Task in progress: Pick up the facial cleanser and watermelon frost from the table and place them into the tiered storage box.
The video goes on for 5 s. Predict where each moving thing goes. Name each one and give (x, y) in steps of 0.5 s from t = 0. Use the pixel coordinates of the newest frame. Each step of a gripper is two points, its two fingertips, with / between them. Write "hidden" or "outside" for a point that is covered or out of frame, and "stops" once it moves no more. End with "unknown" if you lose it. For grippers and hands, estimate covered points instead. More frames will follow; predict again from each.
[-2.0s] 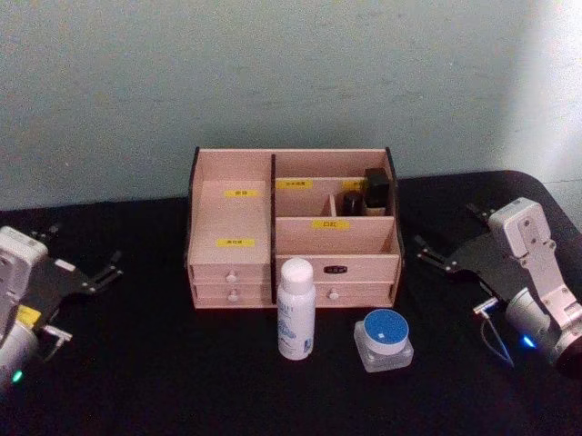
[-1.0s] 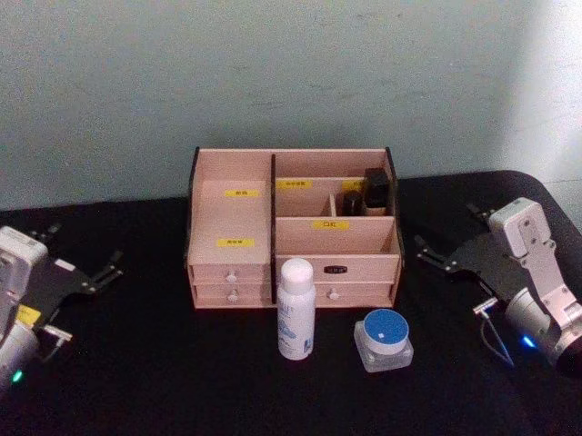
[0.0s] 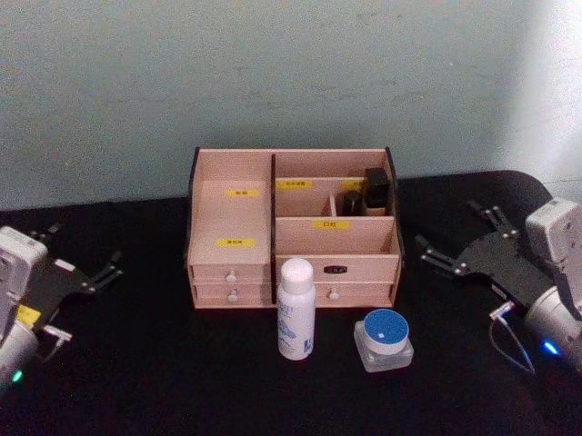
white facial cleanser bottle: (296, 309) (296, 309) (296, 309) (296, 309) (296, 309) (296, 309) (296, 309) (297, 309) (297, 308) (298, 306) (300, 280)
robot's right gripper: (421, 241)/(469, 207) (381, 294)/(418, 248) (342, 326)/(372, 276) (312, 325)/(340, 274) (289, 322)/(315, 273) (278, 325)/(304, 277) (278, 318)/(305, 274) (278, 317)/(307, 272) (280, 312)/(303, 276) (283, 307)/(300, 281) (286, 301)/(302, 274)

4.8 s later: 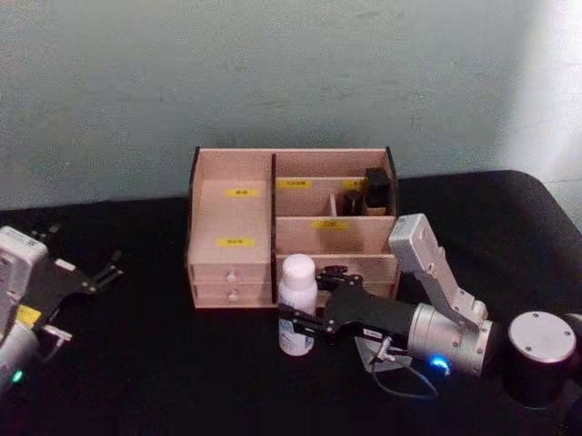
white facial cleanser bottle: (297, 305) (302, 251) (308, 198) (311, 164) (310, 169) (309, 175) (309, 177) (311, 179) (307, 183) stops
robot's right gripper: (283, 307)/(299, 280) (296, 264)/(313, 236) (300, 177)/(323, 153) (293, 161)/(316, 140) (289, 168)/(312, 148) (292, 177)/(314, 158) (296, 181)/(318, 162) (296, 181)/(318, 162) (289, 187)/(324, 158) (292, 181)/(330, 148) (326, 192)/(365, 154)

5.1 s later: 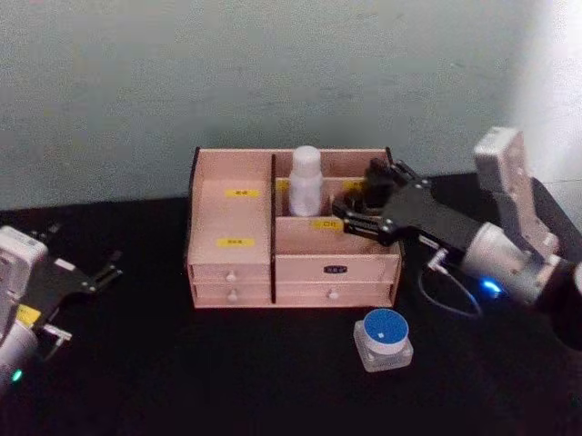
robot's right gripper: (337, 206)/(375, 165) (377, 273)/(408, 227) (388, 325)/(416, 278) (384, 345)/(410, 299) (380, 353)/(405, 308) (377, 353)/(403, 310) (374, 353)/(400, 311) (374, 352)/(399, 311) (374, 352)/(399, 311) (375, 348)/(397, 313) (377, 345)/(395, 316)

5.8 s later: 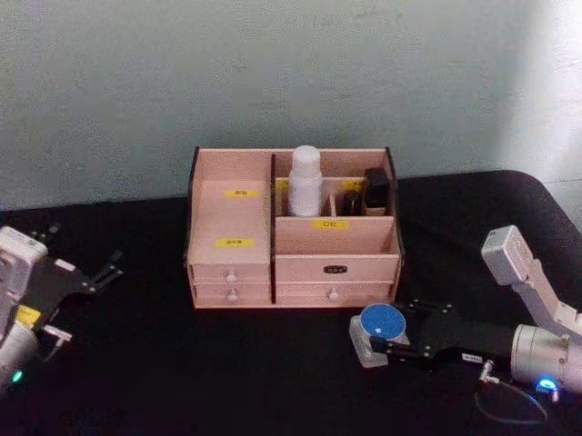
clear jar with blue lid: (379, 335) (359, 320) (316, 283) (278, 251) (253, 224) (239, 208) (233, 204) (232, 206) stops
robot's right gripper: (375, 339)/(392, 309) (356, 326)/(372, 293) (314, 289)/(329, 254) (272, 256)/(289, 223) (244, 227)/(264, 197) (228, 209)/(251, 183) (222, 205)/(246, 181) (222, 206)/(245, 182) (218, 210)/(250, 178) (221, 207)/(253, 172) (263, 241)/(292, 199)

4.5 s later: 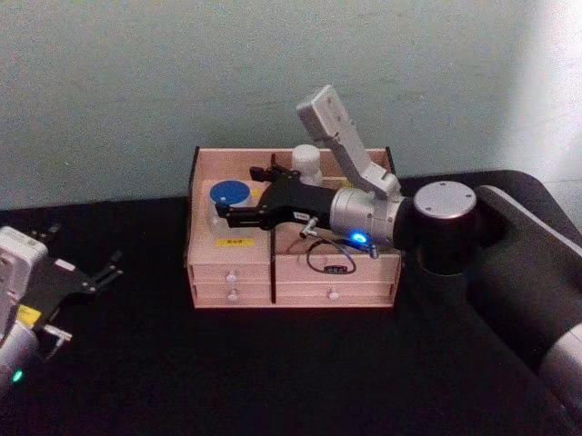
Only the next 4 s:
robot's right gripper: (221, 207)/(253, 172) (263, 241)/(292, 199) (367, 229)/(403, 190) (463, 170)/(520, 151) (445, 206)/(499, 188) stops

